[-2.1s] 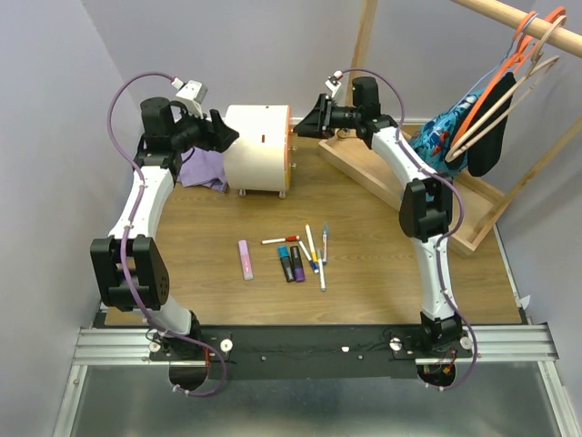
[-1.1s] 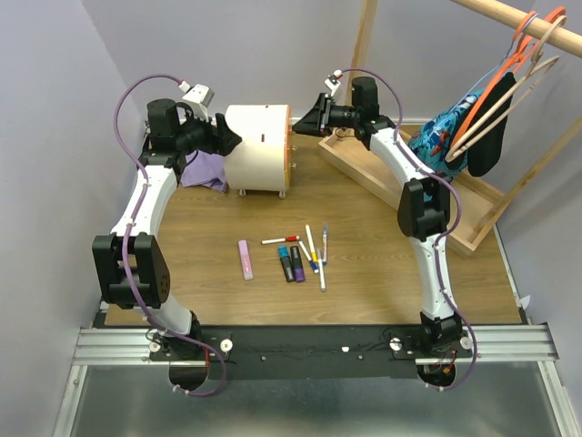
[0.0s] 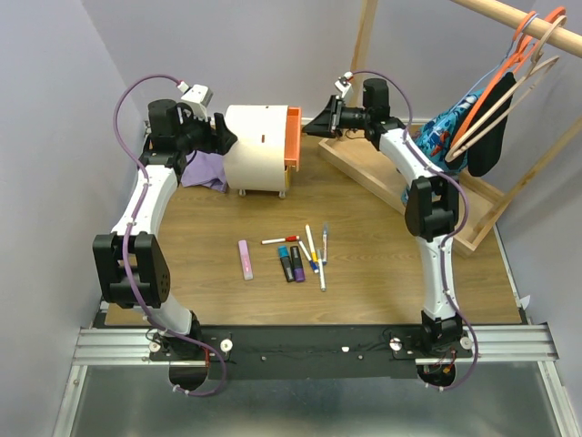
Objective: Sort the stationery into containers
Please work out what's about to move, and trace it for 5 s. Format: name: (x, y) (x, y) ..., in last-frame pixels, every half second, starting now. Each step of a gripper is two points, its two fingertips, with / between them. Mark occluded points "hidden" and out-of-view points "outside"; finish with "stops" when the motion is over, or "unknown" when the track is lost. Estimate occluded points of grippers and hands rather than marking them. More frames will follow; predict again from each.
orange drawer: (281, 137) (289, 138) (291, 138) stops
robot's left gripper: (216, 131)/(236, 137) (217, 132)/(236, 137) (217, 132)/(237, 137) (218, 132)/(237, 137) (224, 132)/(243, 138) (224, 133)/(243, 138) (224, 134)/(244, 140) (222, 141)/(242, 148) (214, 163)/(236, 170) (206, 177)/(228, 182) (202, 181)/(224, 184)
robot's right gripper: (305, 131)/(306, 133) (313, 133)/(314, 134) (314, 133)/(315, 135) (314, 133)/(315, 134) (317, 126)/(318, 127) (316, 129)/(321, 134) (322, 141)/(327, 146) (318, 190)/(323, 191) (321, 236)/(333, 233) (328, 233)/(339, 232) (324, 235)/(330, 235)

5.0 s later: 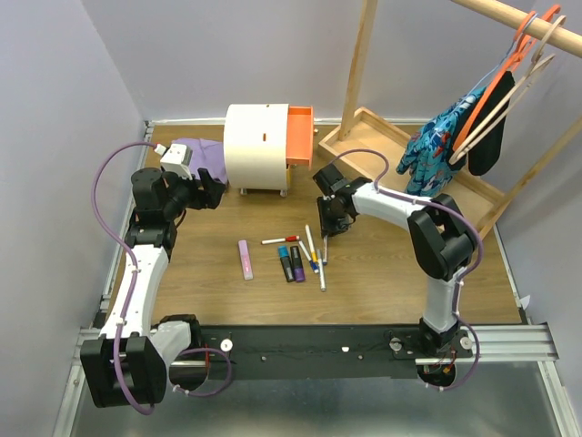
thin light-blue pen: (325, 244) (334, 249) (304, 166) (293, 131) (301, 134) (305, 138) stops
white marker with yellow cap: (311, 243) (311, 243) (311, 243) (311, 243) (311, 243) (311, 243) (311, 243) (311, 243) (307, 220) (302, 191) (288, 154)
white marker with grey cap: (321, 269) (321, 269) (321, 269) (321, 269) (321, 269) (321, 269) (321, 269) (321, 269) (327, 270) (334, 270) (336, 270)
robot's left gripper: (202, 181)/(224, 184) (204, 182)/(225, 184) (206, 171)/(227, 174) (205, 169)/(226, 172) (204, 165)/(225, 168) (204, 164)/(225, 166) (205, 176)/(226, 179) (203, 185)/(224, 187) (202, 187)/(224, 188) (203, 184)/(224, 186) (201, 168)/(222, 169)
robot's right gripper: (324, 235)/(330, 235) (330, 238)/(330, 238) (301, 155)/(301, 155) (295, 111)/(295, 111) (297, 114)/(300, 114) (312, 142)/(322, 141) (318, 235)/(327, 233) (311, 239)/(319, 237) (311, 238)/(311, 238) (310, 206)/(310, 206) (292, 103)/(292, 103)

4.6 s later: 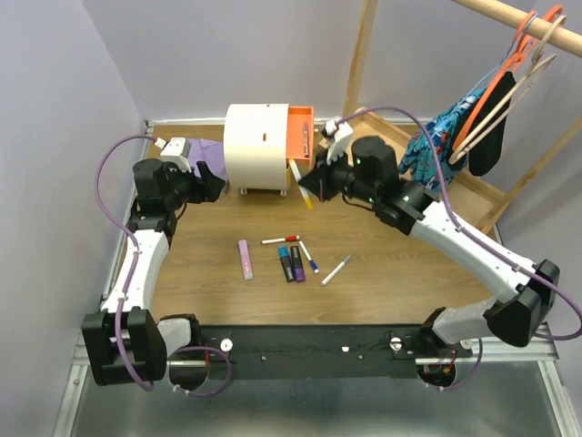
white marker with yellow cap: (301, 184) (283, 143) (270, 114) stops
robot's left gripper: (202, 179)/(223, 180) (200, 167)/(221, 168) (196, 161)/(217, 162) (193, 109)/(218, 112) (195, 127)/(220, 129) (195, 127)/(220, 129) (195, 126)/(219, 128) (195, 128)/(219, 129) (196, 130)/(220, 132) (197, 133)/(220, 135) (197, 135)/(220, 137)
robot's right gripper: (302, 179)/(302, 179) (301, 101)/(301, 101) (296, 104)/(300, 105) (281, 96)/(292, 97) (257, 114)/(269, 111) (263, 113)/(272, 111) (260, 108)/(269, 105) (274, 89)/(284, 88) (265, 98)/(275, 97) (264, 105)/(274, 103) (268, 107)/(275, 106)

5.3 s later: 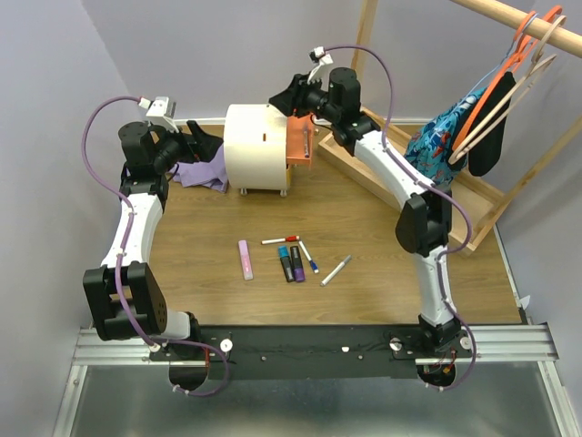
white marker with blue cap: (308, 257) (308, 257) (308, 257) (308, 257) (308, 257) (308, 257) (312, 258) (288, 162) (297, 117) (308, 128) (309, 129)
robot's left gripper: (196, 136)/(220, 138) (195, 140)/(220, 143) (184, 160)/(212, 170) (210, 225)/(235, 237) (193, 223)/(223, 225) (186, 212)/(216, 210) (144, 189)/(179, 182) (127, 178)/(161, 169) (122, 182)/(156, 171) (121, 194)/(154, 184) (127, 193)/(160, 184)
robot's right gripper: (270, 101)/(278, 98) (297, 113)/(308, 109) (327, 185)/(339, 183) (334, 221)/(345, 220) (314, 250)/(324, 247) (303, 251)/(314, 248) (308, 249)/(308, 249) (283, 148)/(283, 148) (294, 107)/(294, 107) (299, 109)/(311, 104) (321, 198)/(327, 186)

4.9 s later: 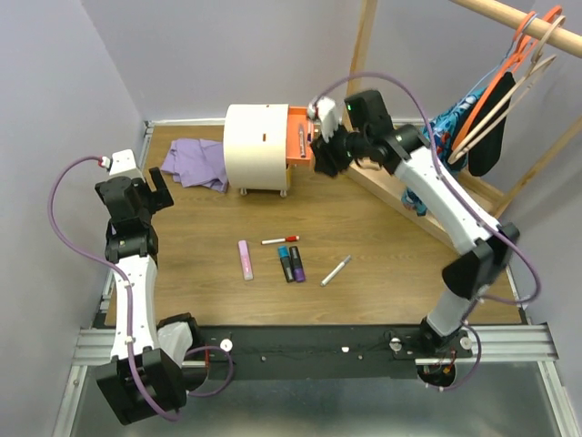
white marker with red cap: (280, 240) (280, 240) (280, 240) (280, 240) (280, 239) (280, 229) (279, 205) (305, 117) (303, 108) (305, 125) (306, 130)
robot's left gripper: (126, 195)/(159, 186) (130, 192)/(163, 184) (129, 203)/(162, 195) (127, 206)/(159, 196) (127, 206)/(159, 197) (127, 205)/(159, 196) (128, 205)/(160, 196) (129, 196)/(162, 189) (135, 200)/(167, 194) (136, 198)/(168, 192) (138, 192)/(171, 188)
robot's right gripper: (315, 169)/(323, 158) (315, 240)/(318, 230) (276, 239)/(277, 230) (271, 235)/(271, 226) (272, 245)/(271, 235) (271, 239)/(271, 239) (269, 203)/(269, 203) (305, 100)/(305, 100) (300, 101)/(300, 101) (298, 117)/(309, 116) (339, 225)/(337, 215)

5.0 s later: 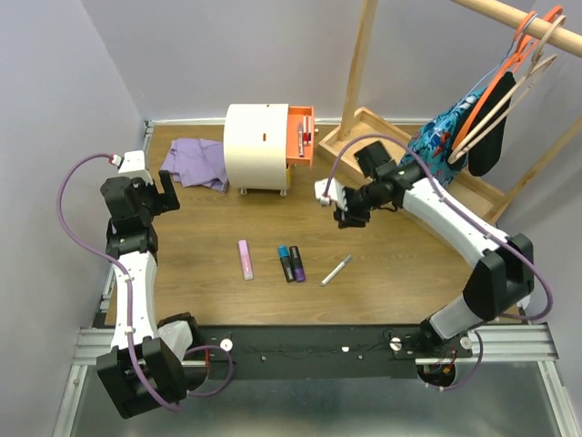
white marker with grey cap: (336, 270) (336, 270) (336, 270) (320, 203) (300, 131) (293, 129) (290, 136) stops
robot's left gripper: (138, 192)/(171, 188) (140, 194)/(173, 191) (140, 195)/(173, 191) (142, 194)/(175, 191) (147, 187)/(178, 184) (148, 189)/(179, 185) (148, 188)/(179, 184) (147, 192)/(178, 187) (151, 200)/(182, 196) (156, 201)/(187, 199) (157, 202)/(189, 200)
robot's right gripper: (339, 225)/(337, 215) (337, 262)/(331, 253) (339, 274)/(335, 269) (308, 209)/(308, 209) (301, 117)/(301, 117) (293, 117)/(300, 117) (300, 175)/(309, 170) (298, 248)/(316, 242) (295, 252)/(311, 247) (287, 263)/(301, 258) (289, 266)/(303, 260)

